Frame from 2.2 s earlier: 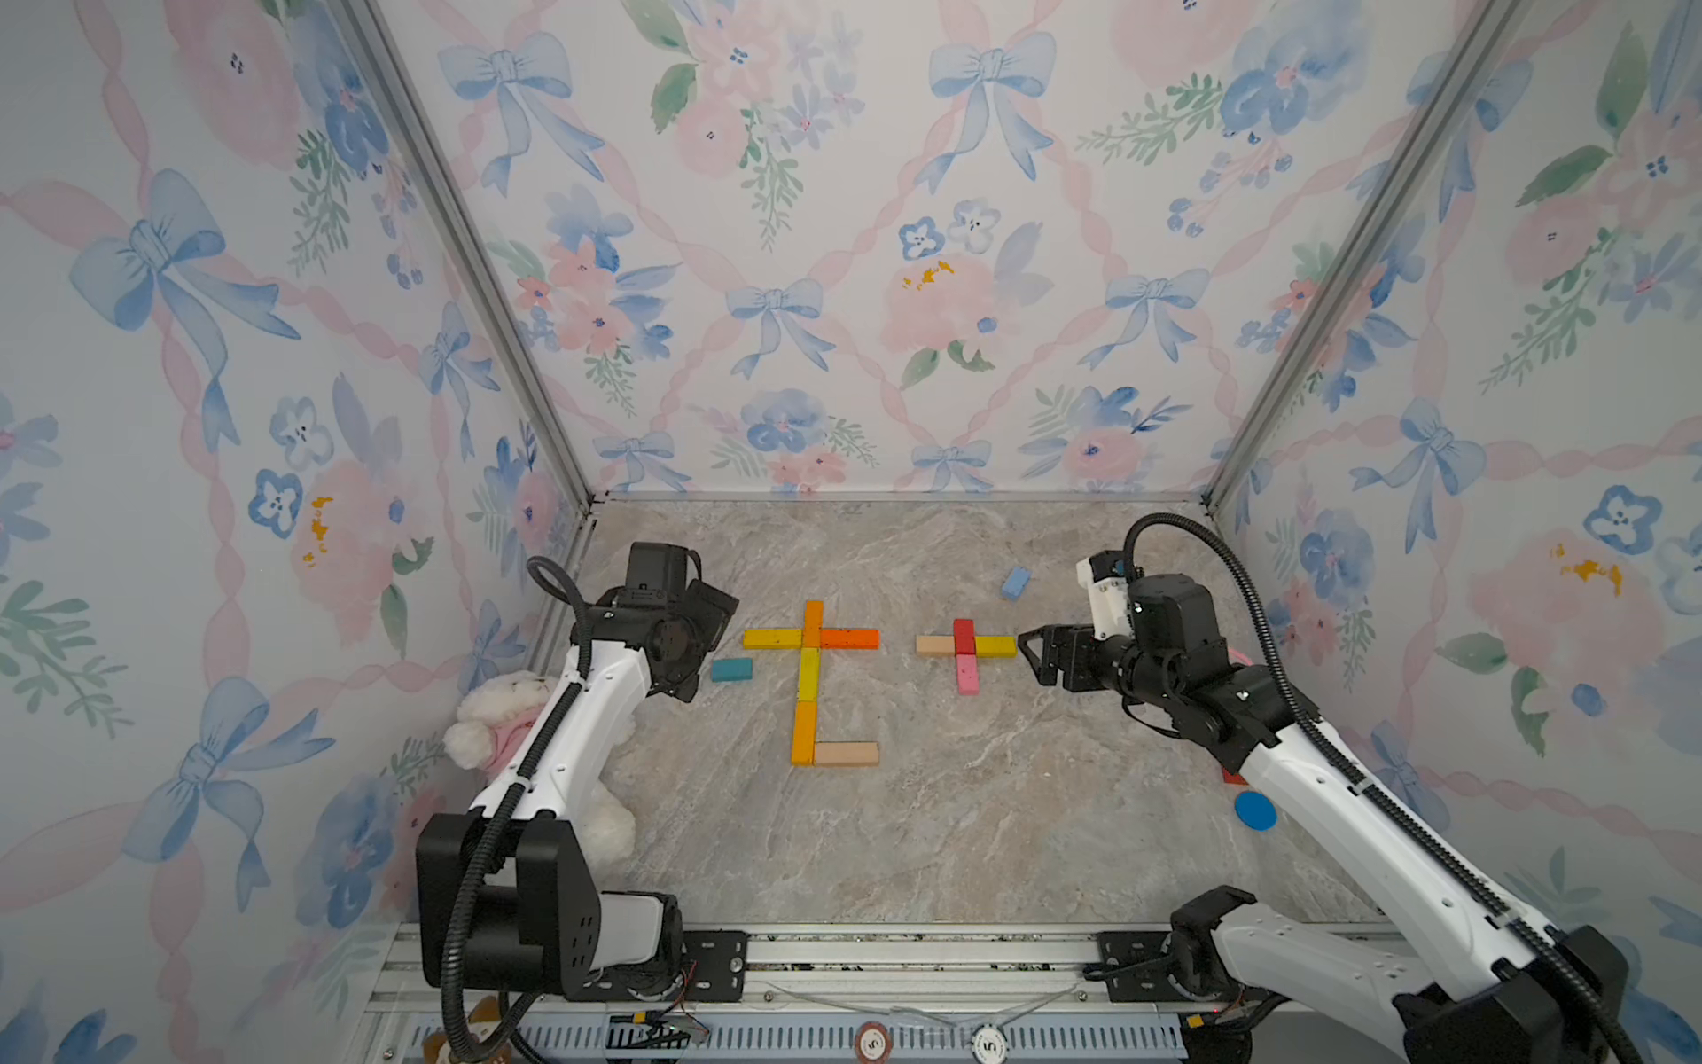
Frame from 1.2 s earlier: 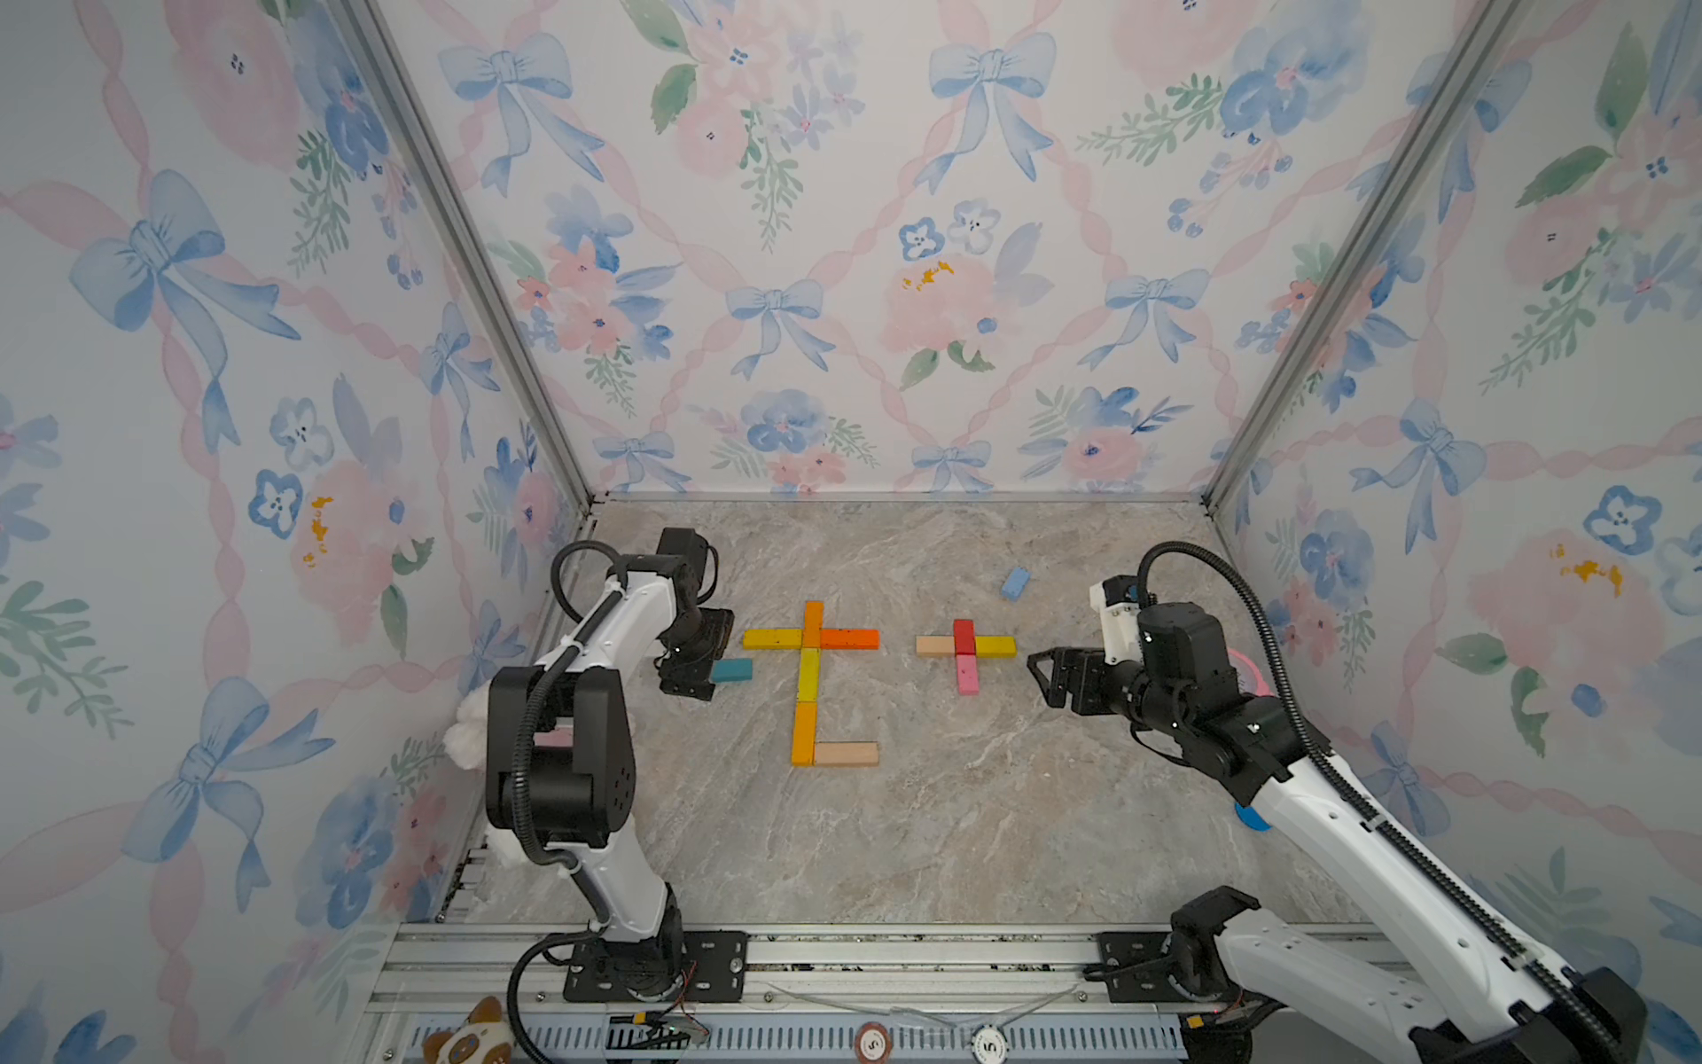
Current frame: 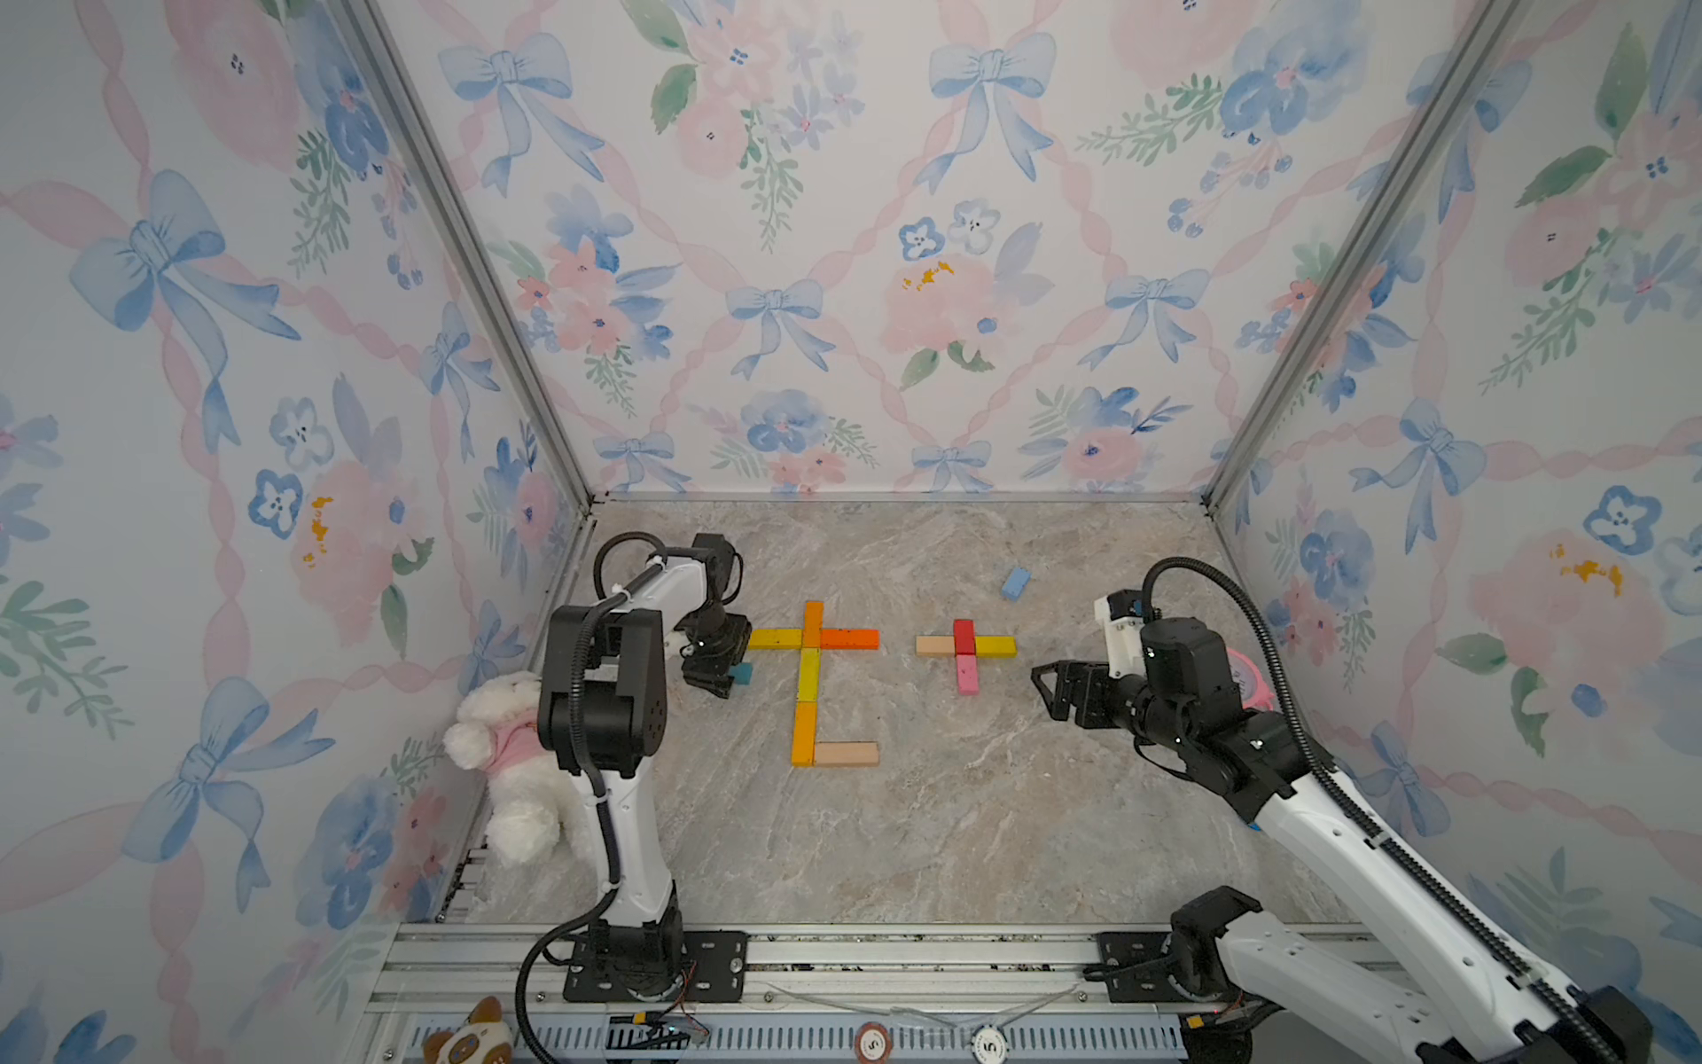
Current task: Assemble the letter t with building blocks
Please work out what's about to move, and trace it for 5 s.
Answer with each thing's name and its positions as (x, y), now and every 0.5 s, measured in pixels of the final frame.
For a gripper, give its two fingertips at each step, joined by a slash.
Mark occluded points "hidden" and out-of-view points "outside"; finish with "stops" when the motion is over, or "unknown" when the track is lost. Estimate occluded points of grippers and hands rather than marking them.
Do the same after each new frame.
teal block: (731, 670) (729, 676) hidden hidden (973, 770) (965, 739) (966, 725) stops
robot's left gripper: (725, 697)/(738, 662) (725, 685)/(732, 671) (782, 638)/(800, 626) (949, 752)/(971, 754) (969, 766)/(989, 772) (956, 740)/(975, 744) (961, 727)/(980, 729) (963, 724)/(982, 724) stops
robot's right gripper: (1034, 673)/(1088, 674) (1034, 675)/(1088, 677) (1074, 667)/(1134, 676) (1090, 670)/(1151, 681) (1100, 679)/(1161, 690) (1098, 680)/(1159, 691) (1098, 681)/(1159, 691) (1097, 684)/(1158, 694) stops

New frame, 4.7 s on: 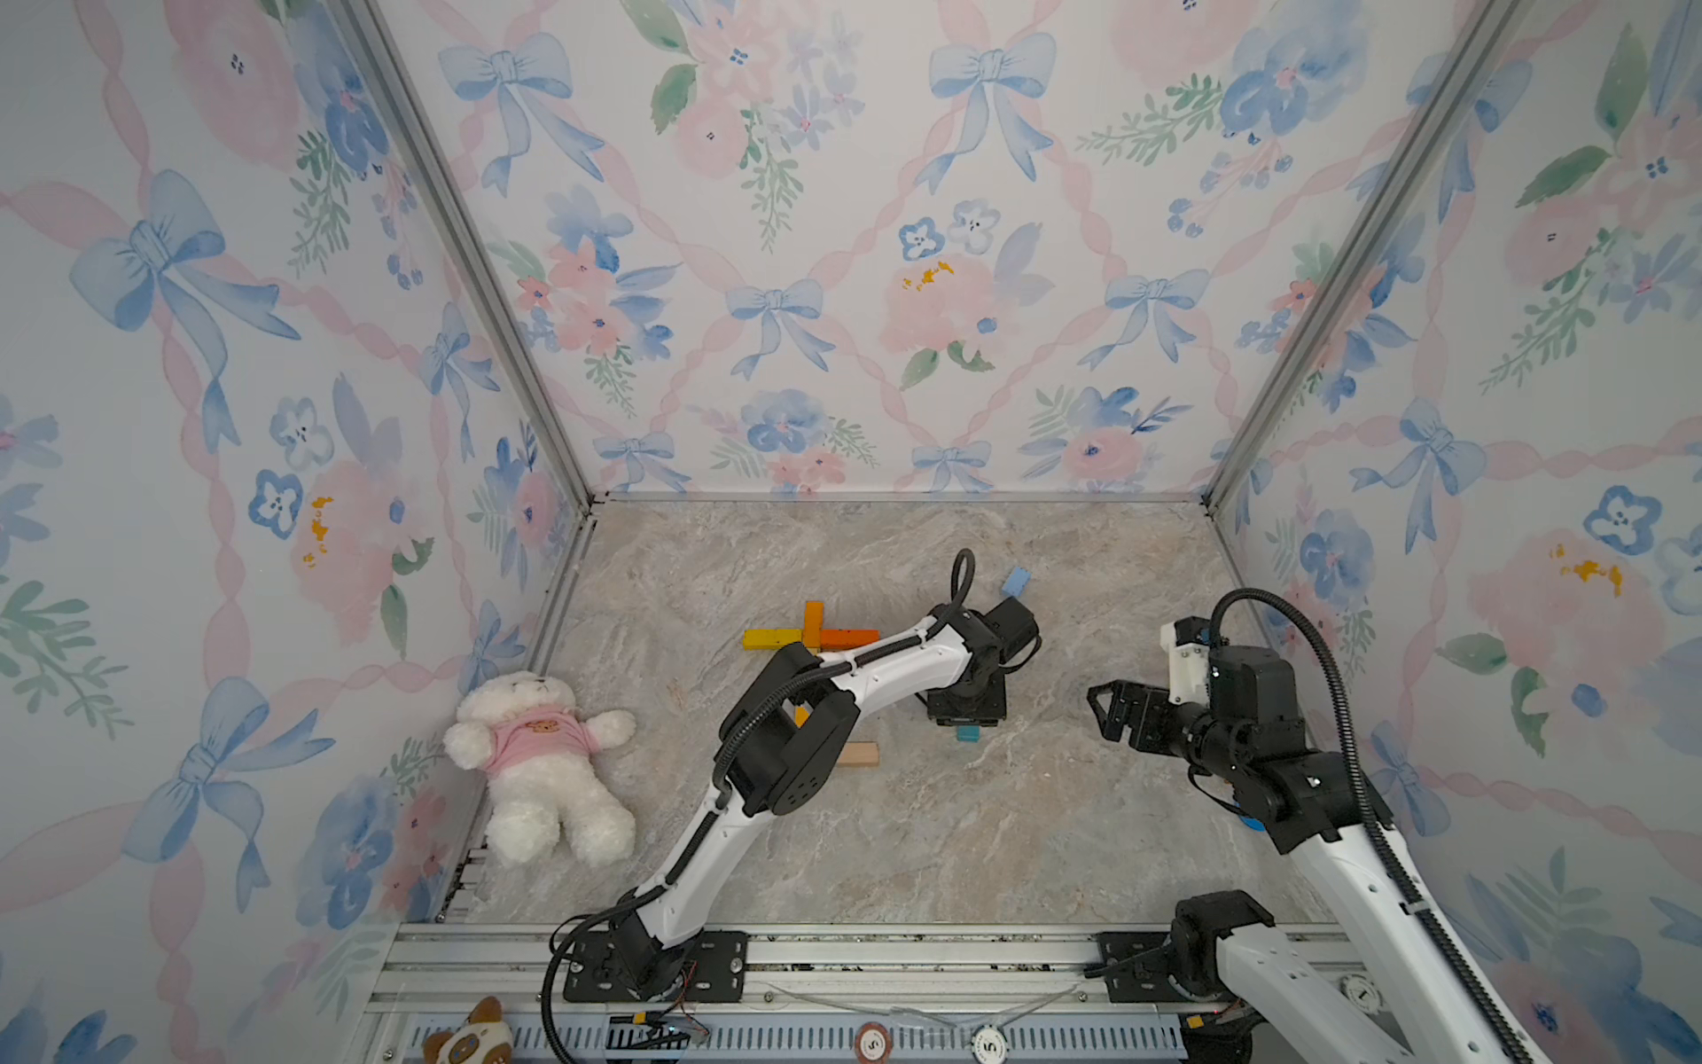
robot's left gripper: (957, 721)/(983, 721) (965, 684)/(994, 684) (872, 576)/(906, 574) (753, 563)/(826, 564) (730, 619)/(809, 638) (731, 642)/(808, 669) (738, 644)/(813, 674) stops
robot's right gripper: (1090, 693)/(1151, 704) (1095, 692)/(1154, 702) (1007, 753)/(1030, 754) (1006, 666)/(1044, 674) (1002, 593)/(1045, 605) (998, 579)/(1039, 591) (1002, 578)/(1040, 590) (1002, 570)/(1035, 580) stops

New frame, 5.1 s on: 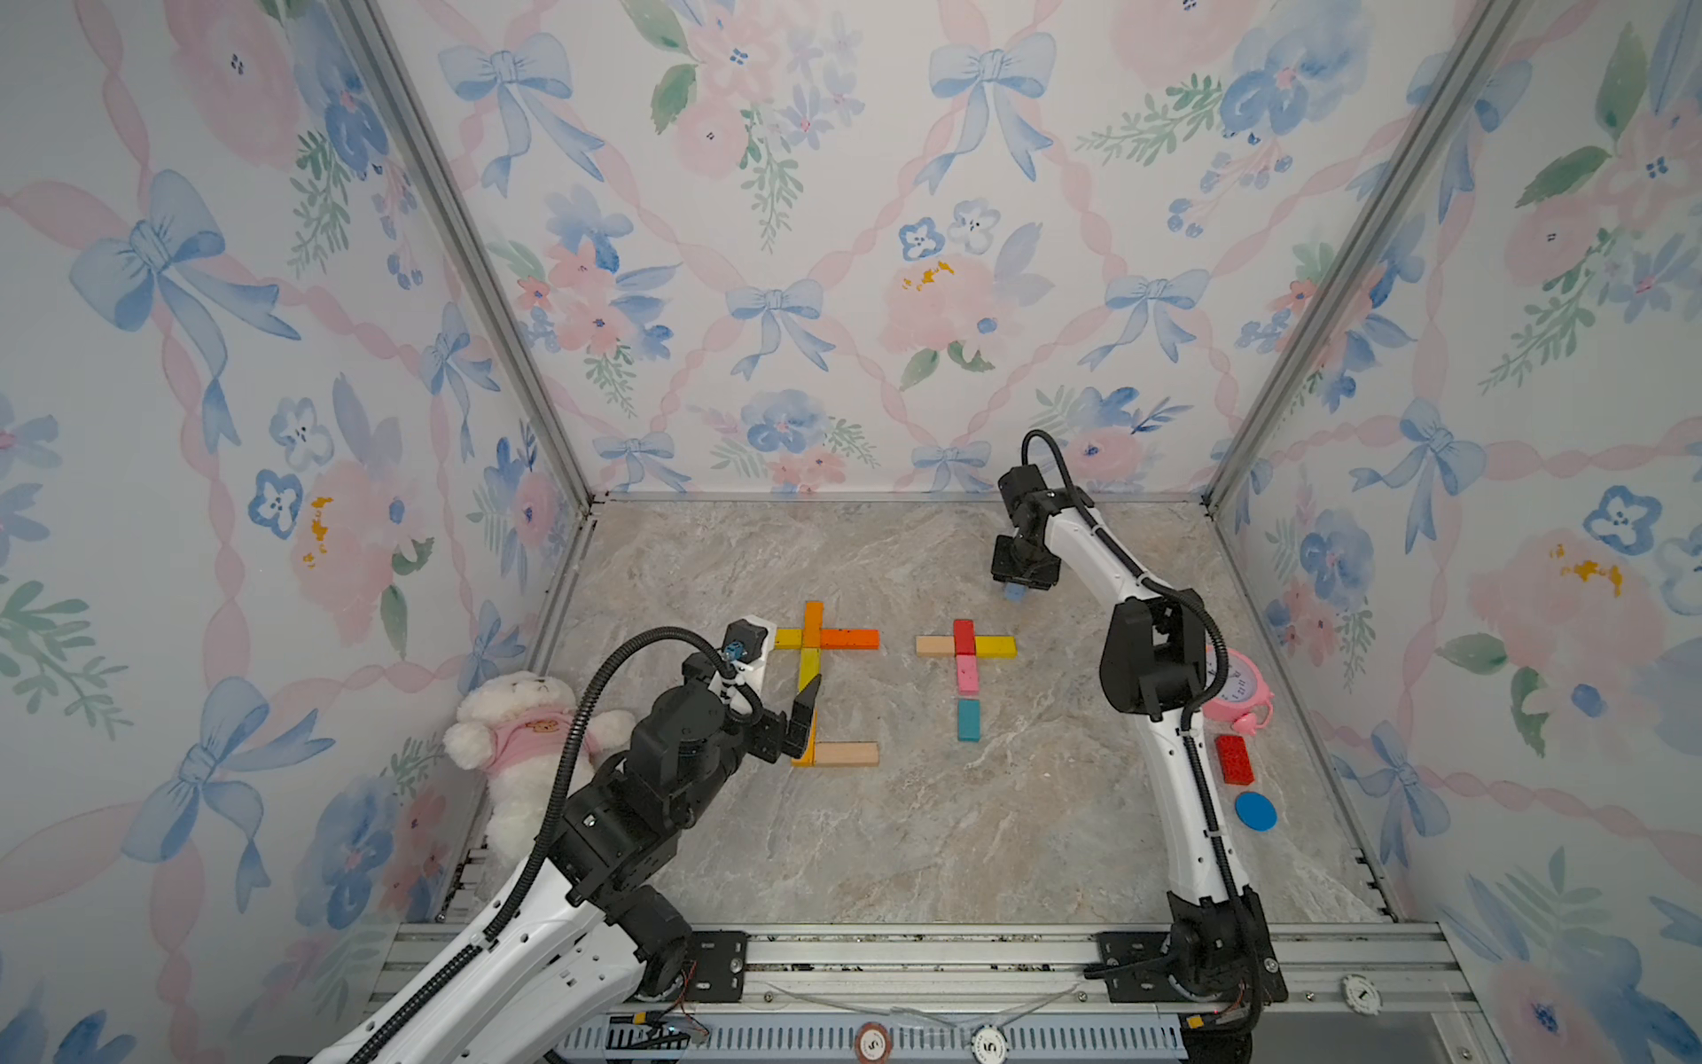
light blue block: (1016, 583) (1020, 581) (1037, 575) hidden hidden (1005, 716) (1005, 716) (1005, 714) (1005, 713) (1005, 713) hidden
robot's right gripper: (1002, 579)/(1027, 583) (1008, 583)/(1024, 584) (1028, 572)/(1045, 570) (1023, 671)/(1031, 655) (1012, 707)/(1011, 689) (1004, 727)/(1001, 709) (1003, 729)/(1000, 711) (1002, 732)/(1000, 714) (1000, 731)/(998, 703) (991, 669)/(995, 652) (968, 758)/(969, 756)

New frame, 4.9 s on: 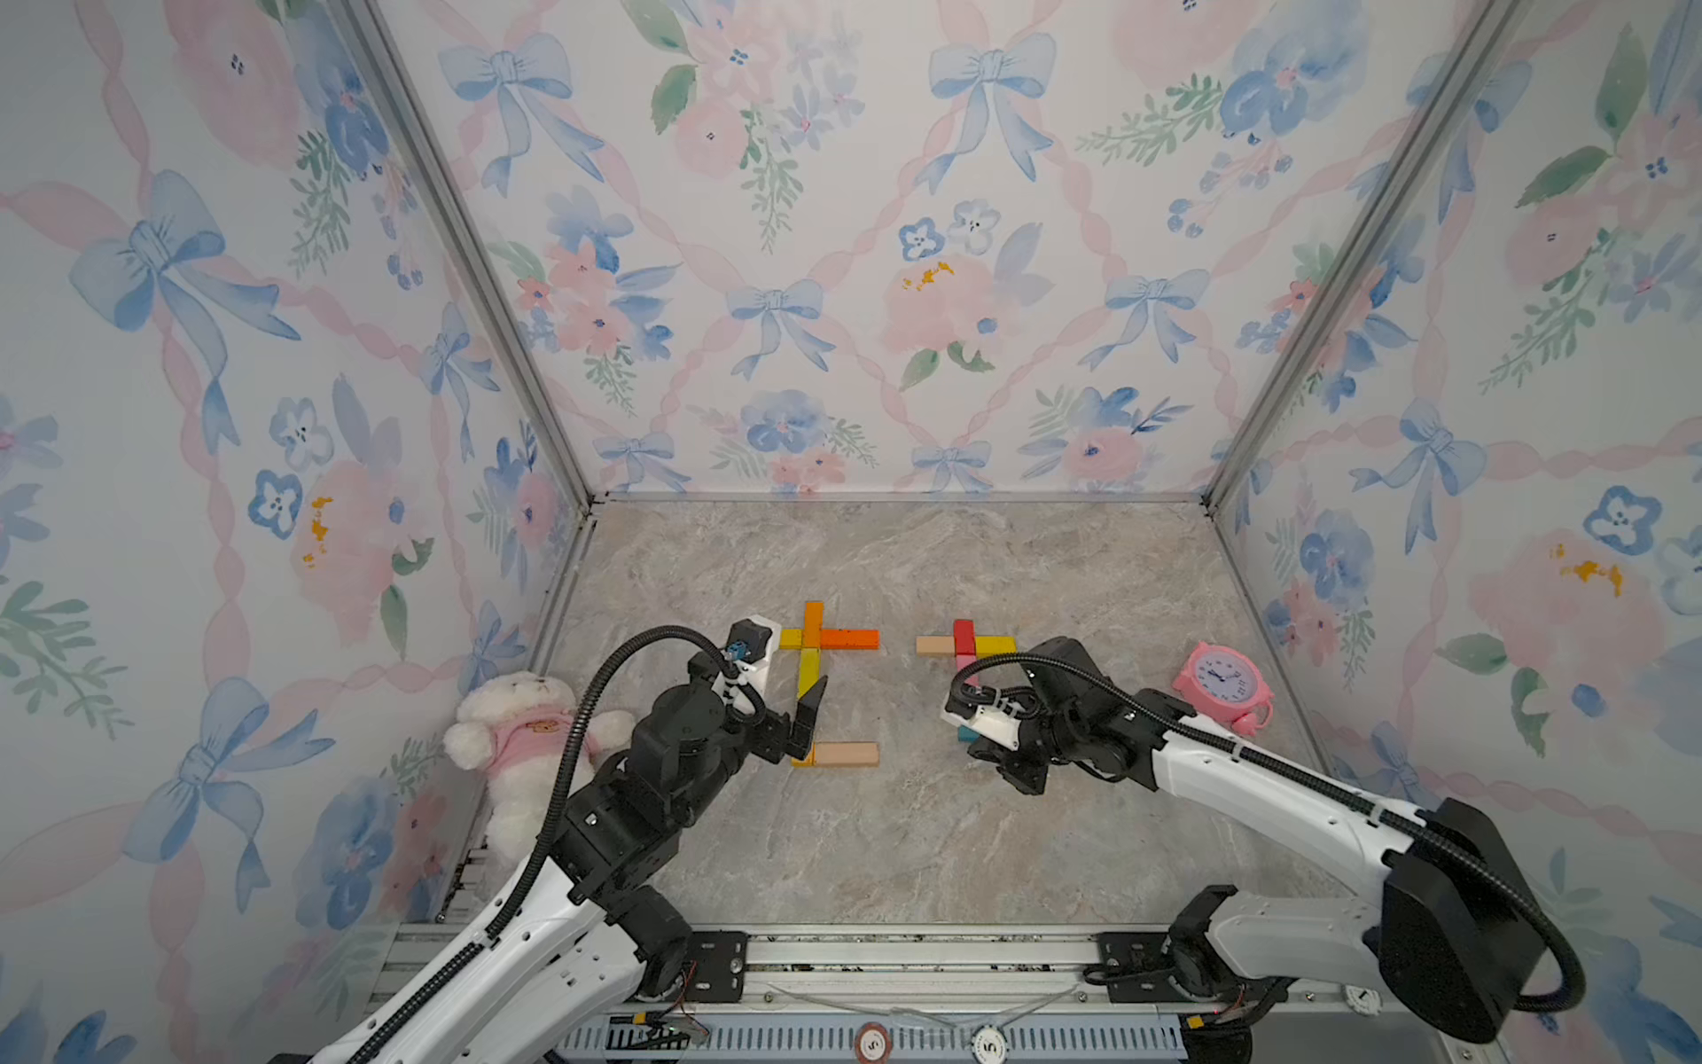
robot's right gripper: (972, 753)/(972, 751) (955, 742)/(956, 741) (970, 752)/(971, 750) (971, 757)/(971, 755) (967, 750)/(967, 749) (966, 742)/(967, 741) (973, 738)/(973, 737) (977, 735)/(977, 734) (1002, 711)/(1011, 687) (1010, 724)/(1014, 699) (1005, 725)/(1008, 701)

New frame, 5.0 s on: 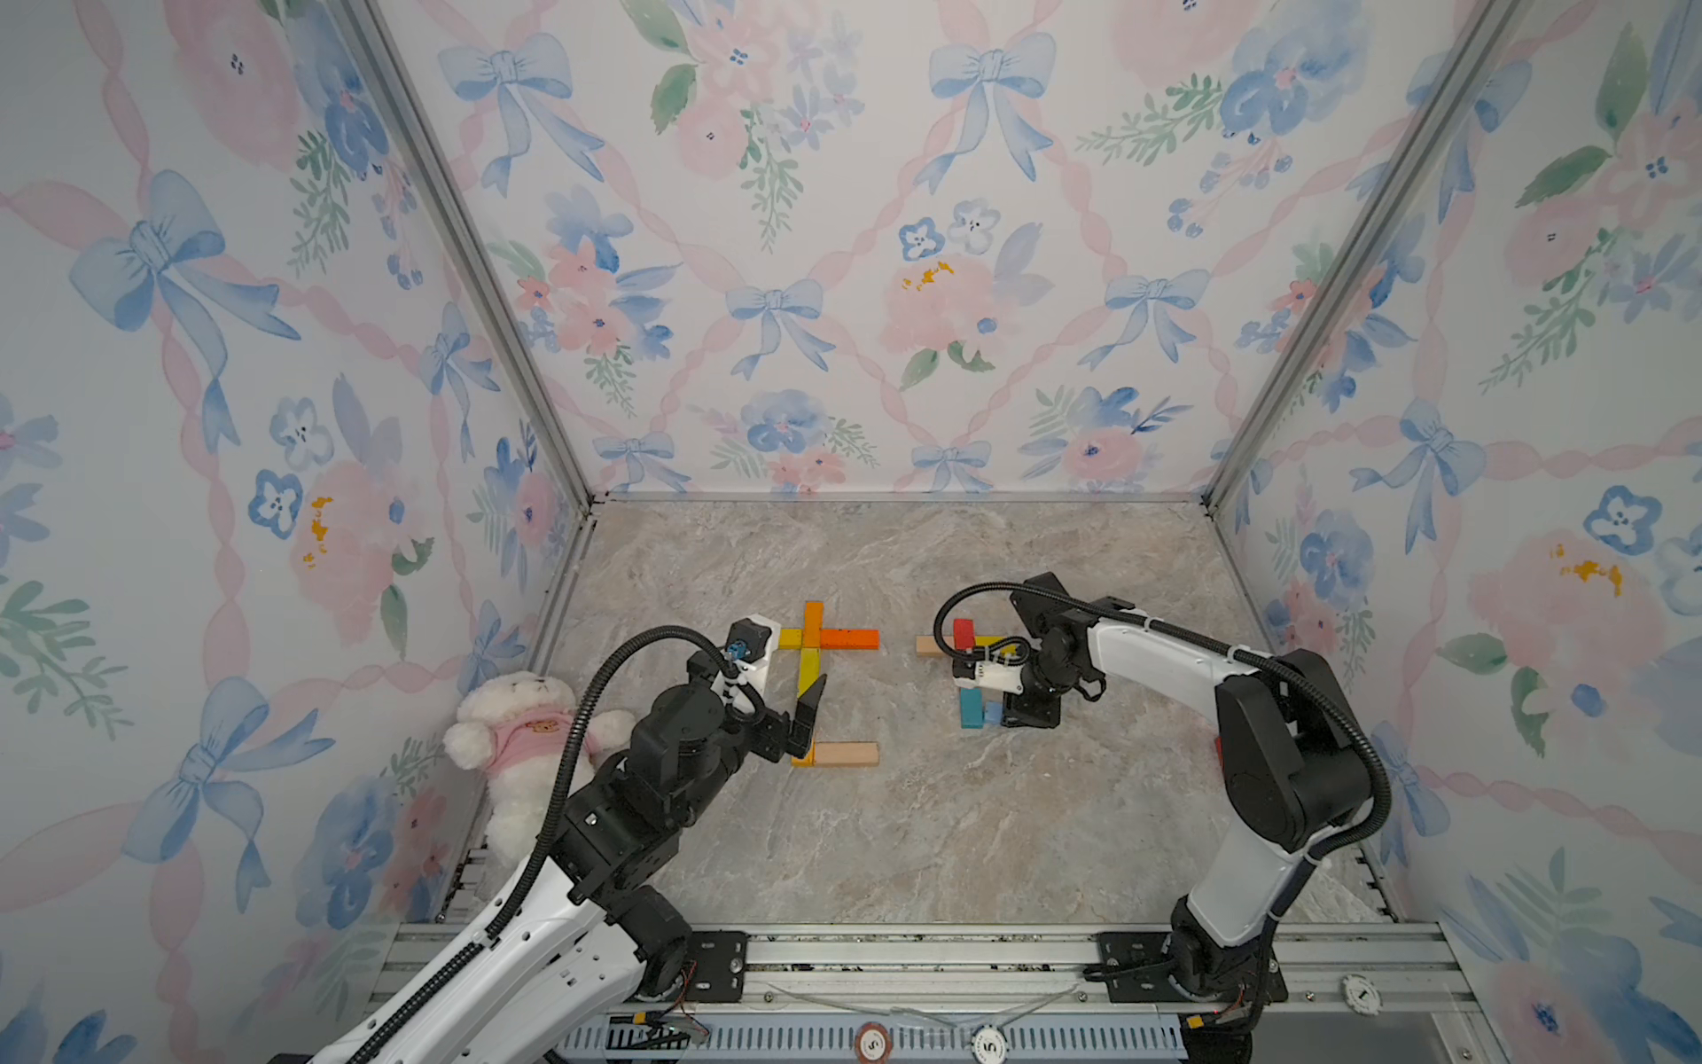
robot's left gripper: (750, 645)/(824, 678) (751, 646)/(824, 679) (751, 646)/(824, 679) (751, 646)/(824, 679) (751, 646)/(824, 680) (751, 647)/(824, 680) (751, 647)/(824, 681) (751, 647)/(824, 681) (745, 645)/(819, 675) (656, 663)/(730, 648) (635, 675)/(703, 665)
robot's right gripper: (1005, 725)/(1008, 701) (1004, 726)/(1005, 705) (1004, 726)/(1004, 709) (1005, 726)/(1003, 709) (1005, 726)/(1002, 709) (1003, 726)/(1000, 709) (1001, 730)/(998, 706) (1003, 733)/(1001, 697) (1020, 641)/(1045, 601) (1129, 639)/(1202, 637) (1112, 664)/(1179, 671)

